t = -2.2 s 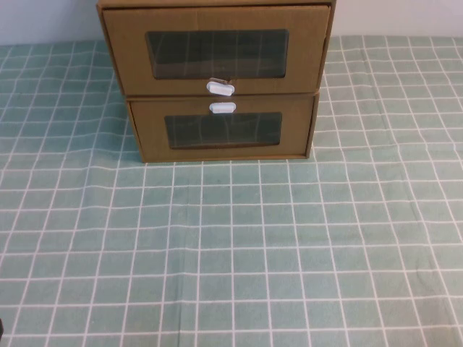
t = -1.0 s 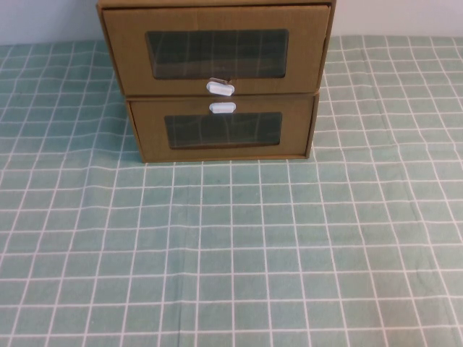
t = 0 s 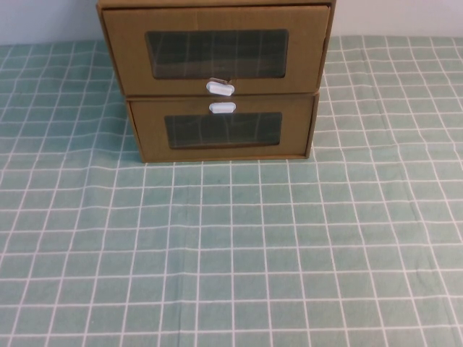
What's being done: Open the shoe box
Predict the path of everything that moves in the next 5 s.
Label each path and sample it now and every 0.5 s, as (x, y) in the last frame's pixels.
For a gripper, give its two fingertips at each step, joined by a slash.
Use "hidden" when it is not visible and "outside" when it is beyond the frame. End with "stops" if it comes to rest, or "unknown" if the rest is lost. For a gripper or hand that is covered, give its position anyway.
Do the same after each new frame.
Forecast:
brown cardboard shoe box drawer with window: (218, 50) (218, 50) (218, 50) (219, 54) (220, 57) (219, 54) (220, 54) (221, 61) stops
right gripper: outside outside outside (344, 184)/(333, 160) (324, 151)/(342, 153) (285, 99)/(288, 66) (239, 136)/(242, 106) (228, 126)/(233, 98) (224, 129)/(228, 103) (220, 118)/(223, 92) (220, 109)/(224, 85)

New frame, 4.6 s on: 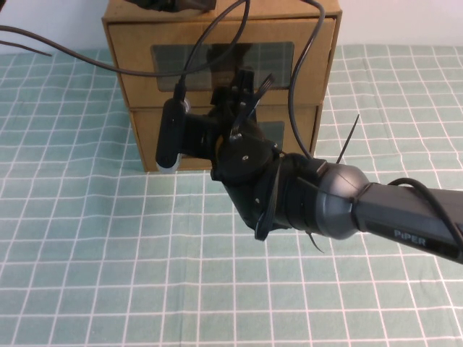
brown cardboard shoe box drawer with window: (221, 62) (221, 62) (220, 61) (222, 66) (220, 71) (216, 88) (217, 109) (218, 111) stops
right gripper: (219, 115)/(221, 89) (221, 108)/(224, 84) (221, 103)/(224, 85) (219, 112)/(221, 97) (213, 126)/(216, 112) (209, 168)/(211, 154) (215, 216)/(212, 185) (222, 226)/(206, 152) (229, 235)/(200, 119) outside outside

